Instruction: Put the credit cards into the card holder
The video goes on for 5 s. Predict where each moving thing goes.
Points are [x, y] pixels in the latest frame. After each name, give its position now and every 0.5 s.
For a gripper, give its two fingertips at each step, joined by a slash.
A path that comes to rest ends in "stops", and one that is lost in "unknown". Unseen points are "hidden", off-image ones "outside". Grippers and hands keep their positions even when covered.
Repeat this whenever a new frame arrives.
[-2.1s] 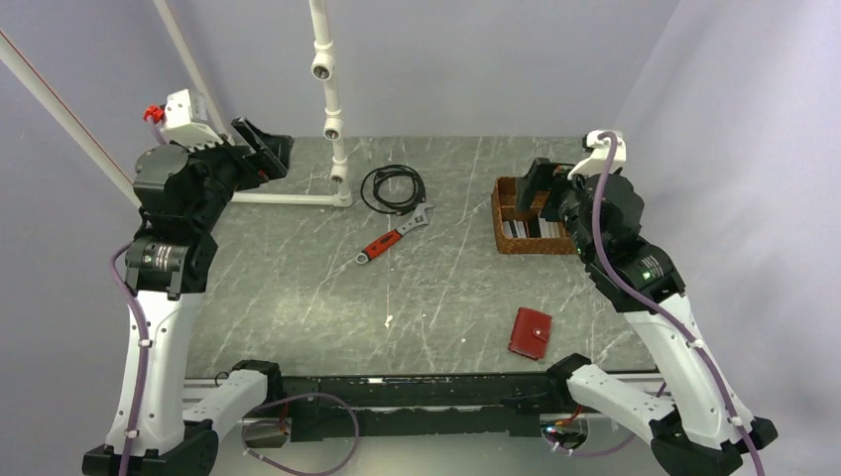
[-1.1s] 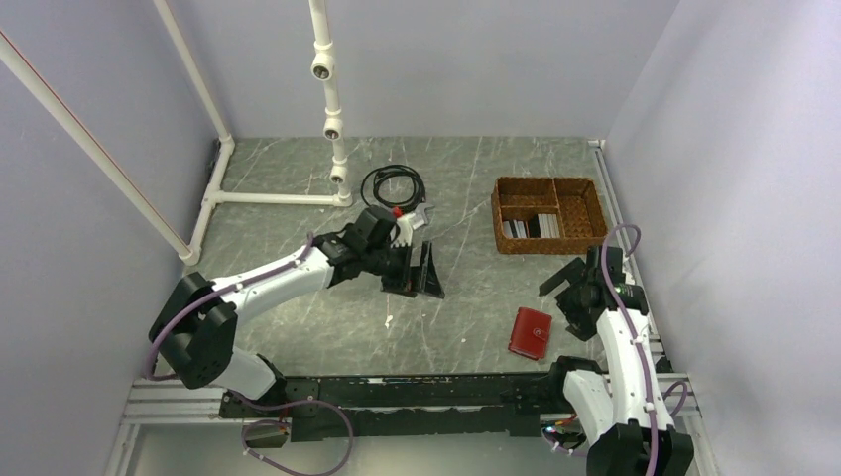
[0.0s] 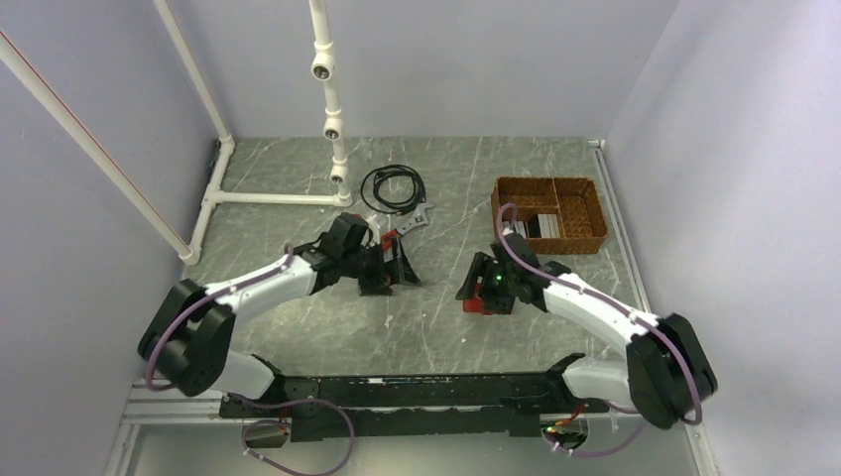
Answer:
red card holder: [484, 297] [467, 291] [445, 282] [435, 279] [433, 281] [438, 281] [442, 284] [441, 284] [436, 282] [438, 283] [451, 287]
robot's left gripper: [393, 291]/[419, 282] [429, 274]/[451, 266] [403, 291]/[424, 283] [407, 269]/[427, 263] [419, 285]/[430, 279] [433, 284]/[434, 284] [437, 286]/[439, 286] [433, 284]/[435, 284] [432, 285]/[434, 285] [432, 286]/[434, 285] [424, 285]/[450, 282]
robot's right gripper: [459, 296]/[482, 306] [489, 296]/[506, 311] [451, 265]/[470, 266] [449, 272]/[461, 274] [450, 278]/[456, 279] [449, 277]/[469, 279] [443, 279]/[458, 281] [462, 284]/[462, 284] [449, 278]/[470, 279] [454, 282]/[456, 283] [470, 279]/[470, 279]

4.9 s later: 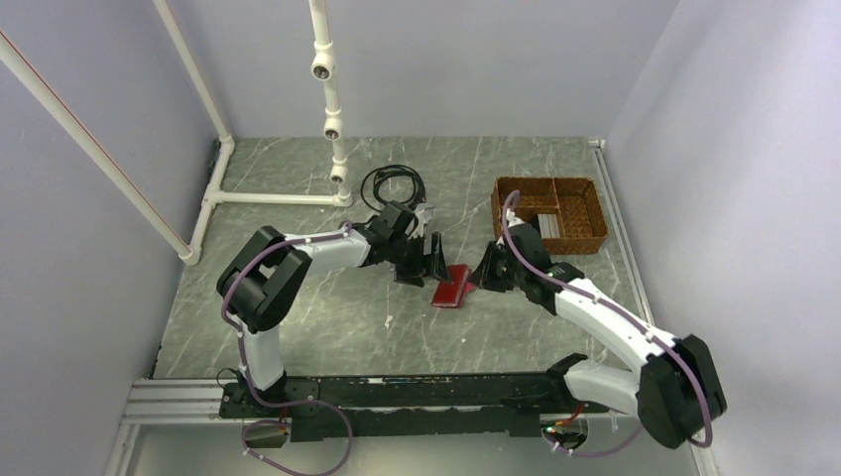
robot's left gripper: [425, 284]/[450, 281] [436, 290]/[464, 290] [440, 288]/[457, 287] [449, 282]/[454, 281] [442, 289]/[447, 288] [441, 289]/[447, 288] [441, 288]/[444, 287] [444, 288]/[446, 287] [440, 291]/[445, 289] stops
robot's right gripper: [471, 279]/[471, 279] [469, 280]/[469, 280] [484, 285]/[484, 285] [502, 290]/[508, 292] [459, 271]/[479, 274] [456, 287]/[473, 288] [482, 291]/[495, 293] [450, 276]/[477, 277] [457, 284]/[472, 285] [470, 284]/[501, 286] [467, 287]/[483, 289]

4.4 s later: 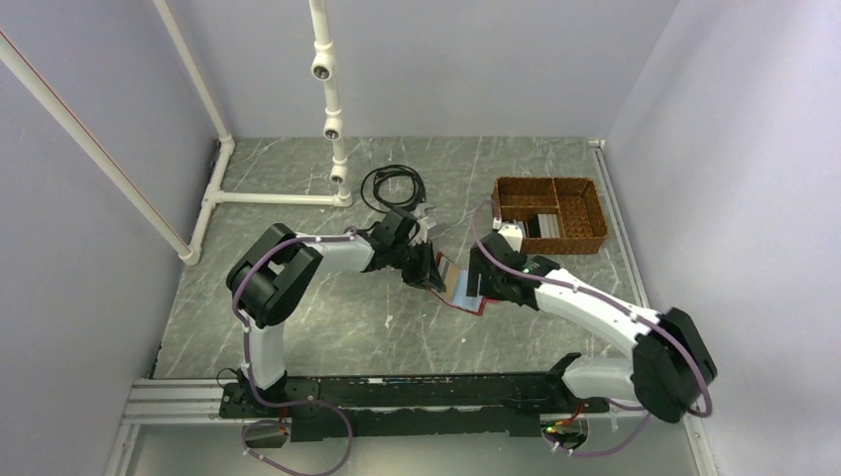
robot's left gripper: [443, 289]/[444, 289] [440, 292]/[442, 291] [428, 304]/[452, 297] [420, 293]/[447, 292] stops
robot's right gripper: [473, 287]/[503, 289] [462, 285]/[481, 286] [506, 202]/[536, 211] [527, 222]/[561, 219] [536, 233]/[569, 225] [540, 232]/[567, 226] [531, 218]/[557, 213] [531, 231]/[556, 226] [539, 232]/[552, 229] [546, 229]/[550, 228] [540, 231]/[561, 225]

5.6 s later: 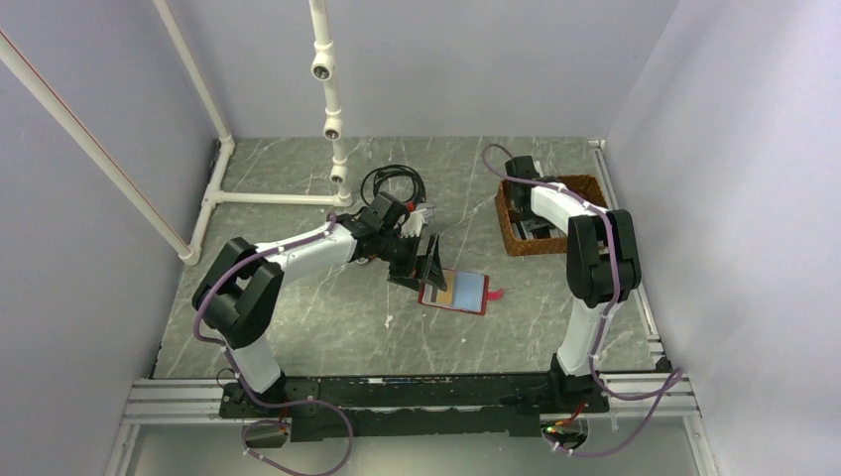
robot's right gripper: [546, 229]/[554, 226] [552, 221]/[552, 221] [536, 235]/[562, 227] [546, 225]/[551, 223] [546, 223]/[546, 223] [538, 224]/[544, 223] [527, 225]/[553, 219] [534, 233]/[558, 226] [544, 223]/[545, 222] [526, 225]/[533, 223] [531, 222]/[553, 219]

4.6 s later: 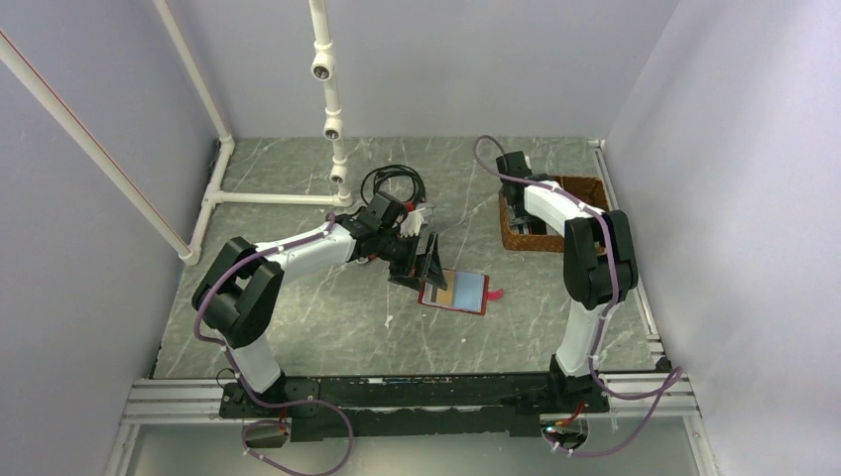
robot's left gripper: [422, 288]/[446, 286] [420, 290]/[444, 288] [423, 264]/[449, 263] [408, 254]/[434, 251] stops
robot's right gripper: [524, 223]/[535, 221] [531, 222]/[553, 219] [528, 226]/[543, 225] [528, 226]/[546, 224] [534, 229]/[561, 225] [545, 223]/[546, 223] [528, 226]/[530, 225] [533, 225]/[554, 220] [538, 223]/[540, 222] [531, 219]/[531, 219] [511, 207]/[511, 207]

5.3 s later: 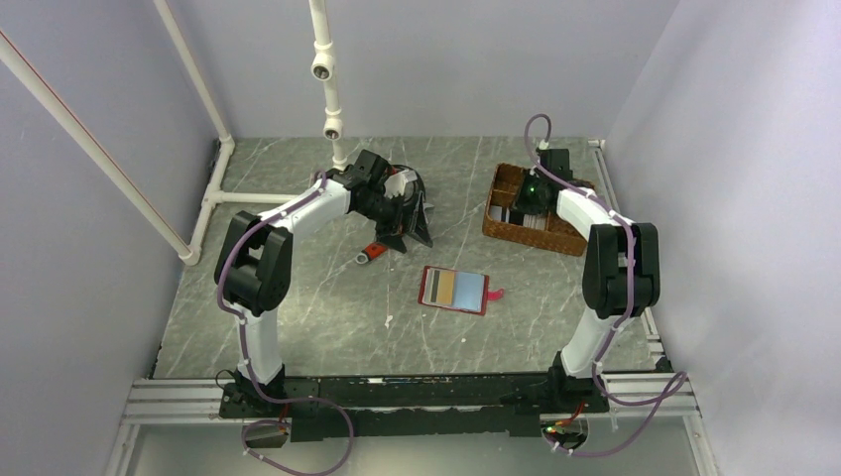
brown wicker basket with cards: [539, 210] [539, 210] [539, 210] [532, 218] [527, 225] [527, 226] [527, 226] [524, 226] [515, 225] [508, 225] [506, 225]
robot's left gripper: [407, 251]/[432, 245] [432, 230]/[454, 220] [465, 198]/[486, 193] [460, 221]/[481, 216] [440, 240]/[465, 235] [400, 229]/[425, 224] [399, 232]/[423, 225] [402, 234]/[427, 228] [404, 234]/[428, 228] [426, 245]/[445, 234] [446, 246]/[462, 233]
robot's right gripper: [511, 207]/[511, 207] [518, 211]/[531, 215] [508, 214]/[521, 218] [490, 229]/[502, 232] [496, 237]/[522, 240] [493, 240]/[528, 235] [504, 235]/[522, 232] [510, 231]/[510, 231] [501, 230]/[501, 230] [494, 230]/[494, 230] [482, 241]/[482, 241]

